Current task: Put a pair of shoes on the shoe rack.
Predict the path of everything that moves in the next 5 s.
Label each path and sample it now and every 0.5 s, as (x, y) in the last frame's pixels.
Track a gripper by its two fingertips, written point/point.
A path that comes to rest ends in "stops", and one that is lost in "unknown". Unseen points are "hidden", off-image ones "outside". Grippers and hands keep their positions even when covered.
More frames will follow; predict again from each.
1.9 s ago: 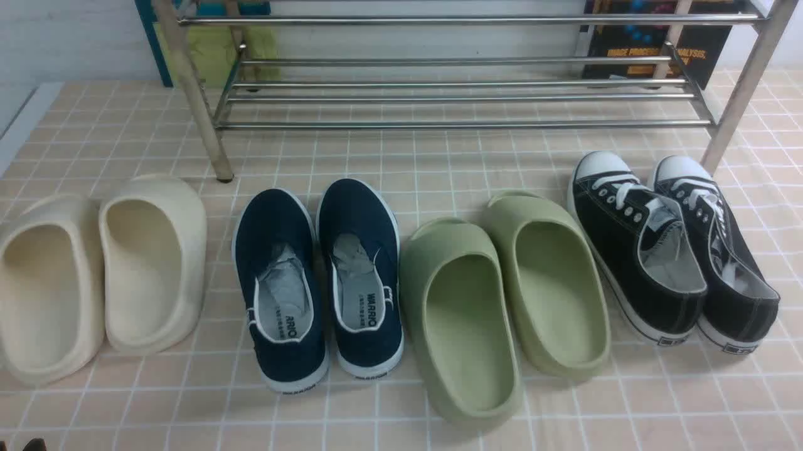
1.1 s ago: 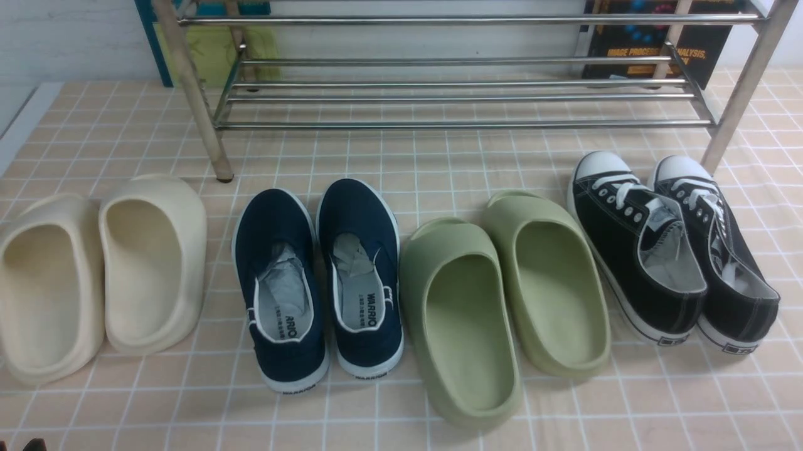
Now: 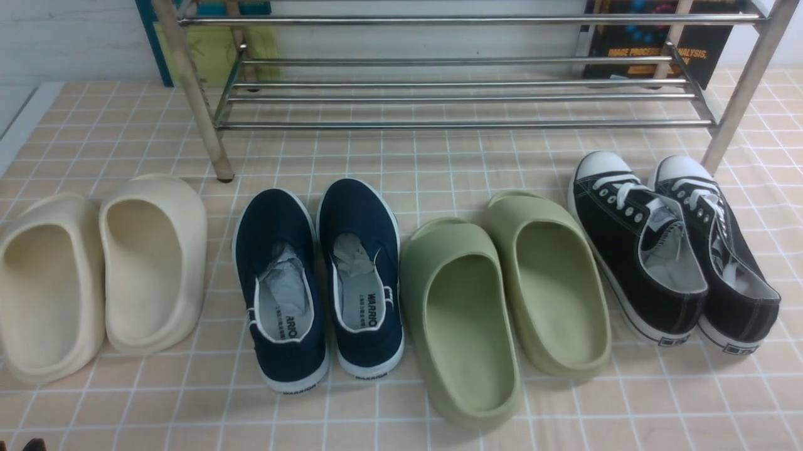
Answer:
navy slip-on shoe: (280, 289) (280, 289) (280, 289) (280, 289) (280, 289) (280, 289) (281, 289) (274, 268) (278, 191) (293, 147) (308, 102)
robot's left gripper: outside (29, 450)/(60, 445) (74, 430)/(72, 409) outside (28, 305)/(37, 306) (196, 309)/(267, 315) (267, 345)/(305, 347) (269, 313)/(273, 314) (259, 203)/(264, 203) (301, 146)/(305, 146) (318, 105)/(327, 104)

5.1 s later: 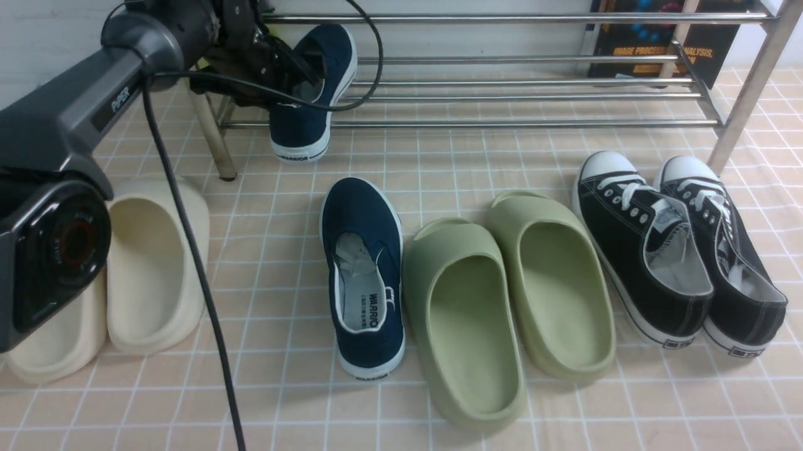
navy slip-on shoe: (311, 93) (311, 94) (315, 91) (317, 84) (320, 76) stops
navy slip-on shoe: (364, 277) (364, 277) (364, 277) (364, 277) (364, 277) (364, 277) (364, 277) (372, 251) (386, 207) (399, 161) (404, 109)
robot's left gripper: (316, 97)/(332, 95) (264, 97)/(294, 100) (302, 168)/(308, 169) (341, 124)/(344, 124) (318, 82)/(322, 82) outside (286, 256)/(296, 258) (334, 299)/(386, 303) (365, 305)/(369, 305) (383, 180)/(387, 180) (407, 122)/(409, 122)

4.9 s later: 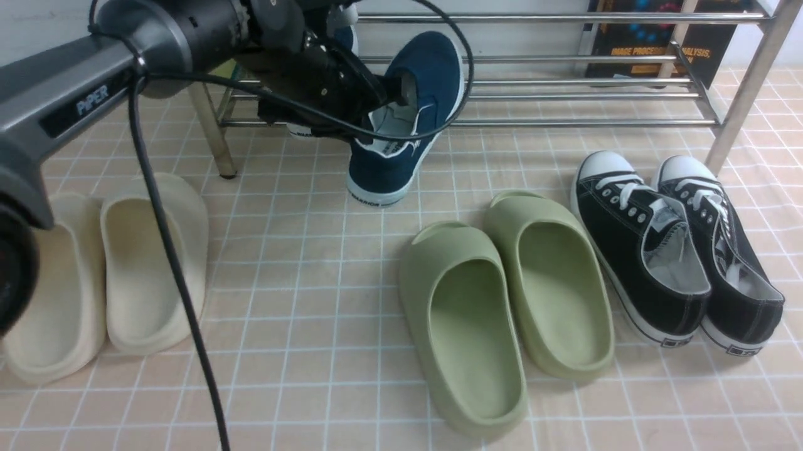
navy slip-on shoe: (406, 119) (397, 71) (397, 82) (397, 80) (395, 77) stops
robot's left gripper: (405, 132)/(407, 132) (410, 82)/(416, 81) (388, 71)/(417, 64) (409, 139)/(410, 139) (437, 126)/(438, 126) (405, 50)/(407, 51) outside (6, 123)/(15, 125) outside outside outside

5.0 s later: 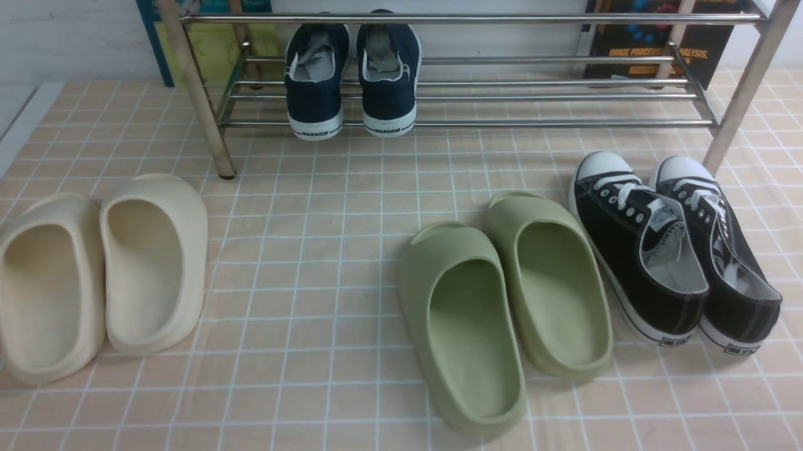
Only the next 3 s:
robot's left gripper: outside outside/(1, 431) outside stops

